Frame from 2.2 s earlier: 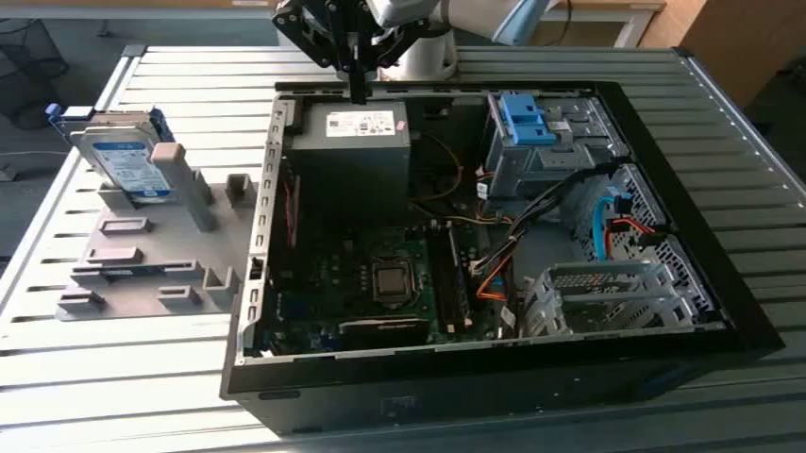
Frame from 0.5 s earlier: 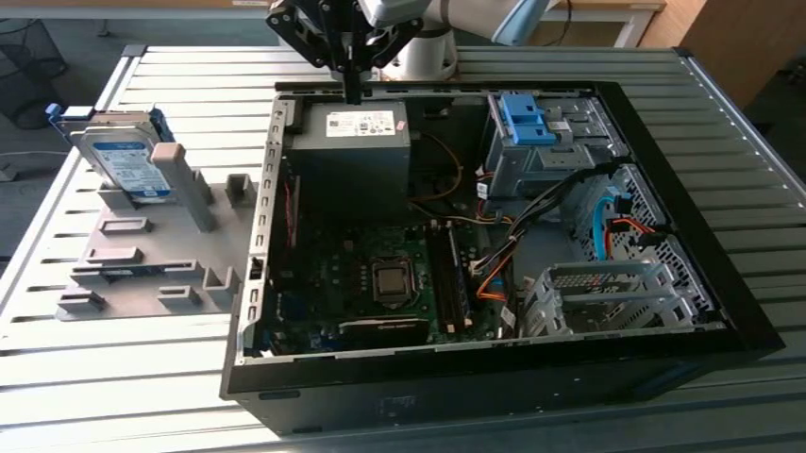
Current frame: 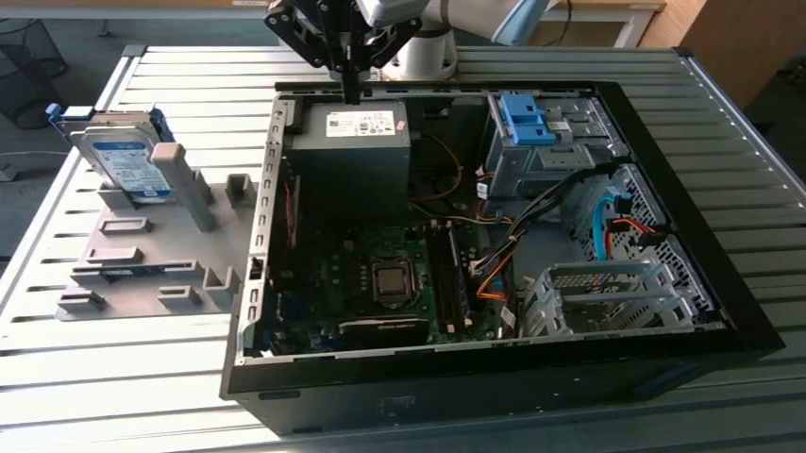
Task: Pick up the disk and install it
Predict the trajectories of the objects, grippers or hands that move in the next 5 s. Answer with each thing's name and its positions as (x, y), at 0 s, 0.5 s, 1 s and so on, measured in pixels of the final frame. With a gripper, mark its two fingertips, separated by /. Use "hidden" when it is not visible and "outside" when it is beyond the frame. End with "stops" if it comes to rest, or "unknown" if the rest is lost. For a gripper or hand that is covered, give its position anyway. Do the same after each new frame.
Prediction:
gripper: (359, 100)/(358, 100) (358, 100)/(357, 100) (356, 100)/(356, 100) (355, 100)/(355, 100) (354, 100)/(354, 100) (353, 100)/(353, 100) (352, 100)/(352, 100) (351, 100)/(351, 100) (350, 100)/(349, 100) (348, 100)/(348, 100) (341, 101)/(340, 101)

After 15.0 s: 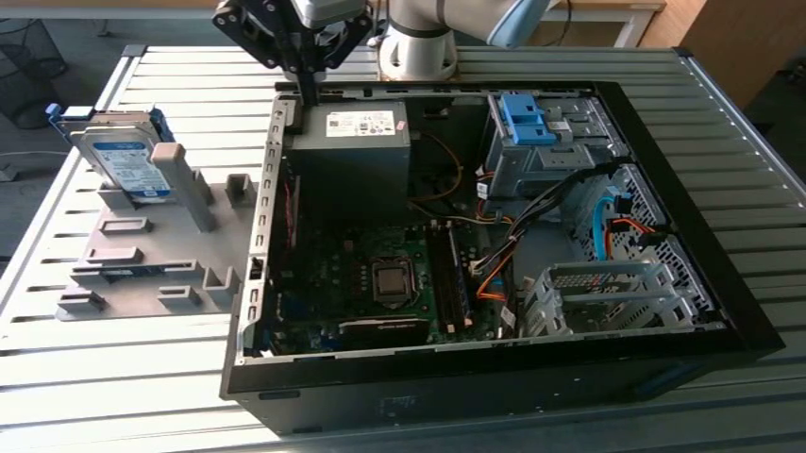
gripper: (319, 101)/(318, 101) (317, 101)/(317, 101) (316, 101)/(315, 101) (314, 101)/(314, 101) (313, 101)/(312, 101) (311, 101)/(311, 101) (310, 101)/(309, 101) (308, 101)/(307, 101) (302, 100)/(302, 100) (296, 97)/(296, 97) (289, 95)/(288, 95)

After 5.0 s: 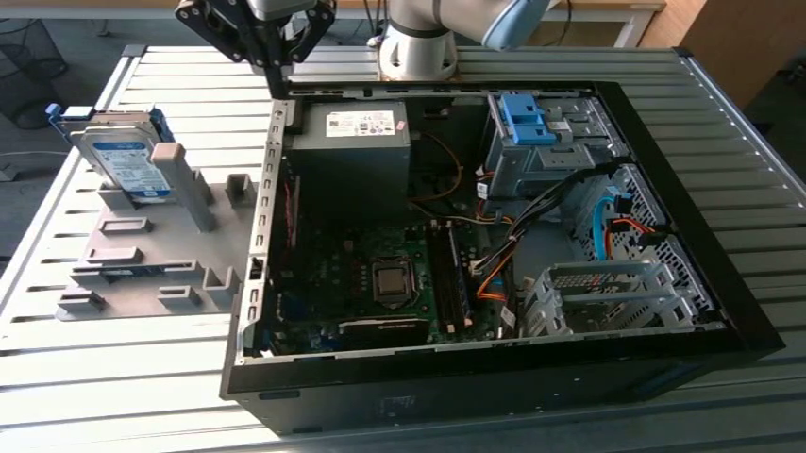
gripper: (289, 95)/(288, 95) (282, 95)/(282, 95) (277, 94)/(276, 94) (272, 94)/(271, 94) (267, 93)/(267, 93) (263, 93)/(262, 93) (257, 92)/(257, 92) (252, 91)/(252, 91) (246, 90)/(246, 90) stops

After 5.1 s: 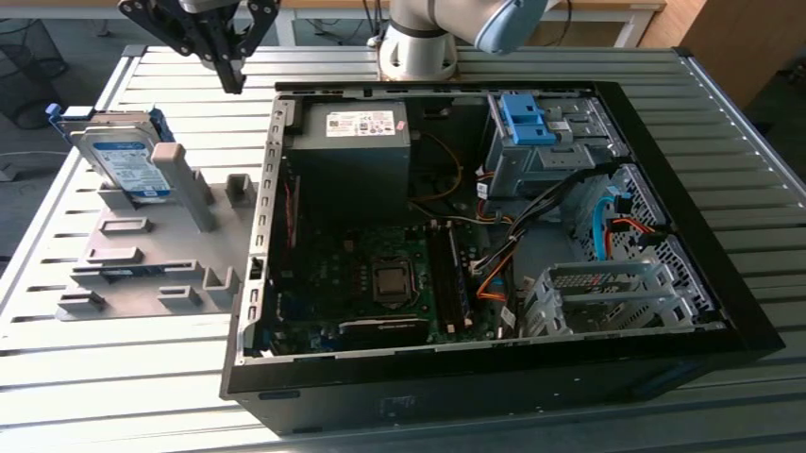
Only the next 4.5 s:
gripper: (242, 90)/(242, 90) (239, 90)/(239, 90) (231, 90)/(230, 90) (215, 89)/(214, 89) (212, 86)/(211, 86) (211, 89)/(210, 89) (201, 89)/(201, 89) (191, 90)/(190, 90) (184, 90)/(183, 90) (177, 90)/(176, 90)

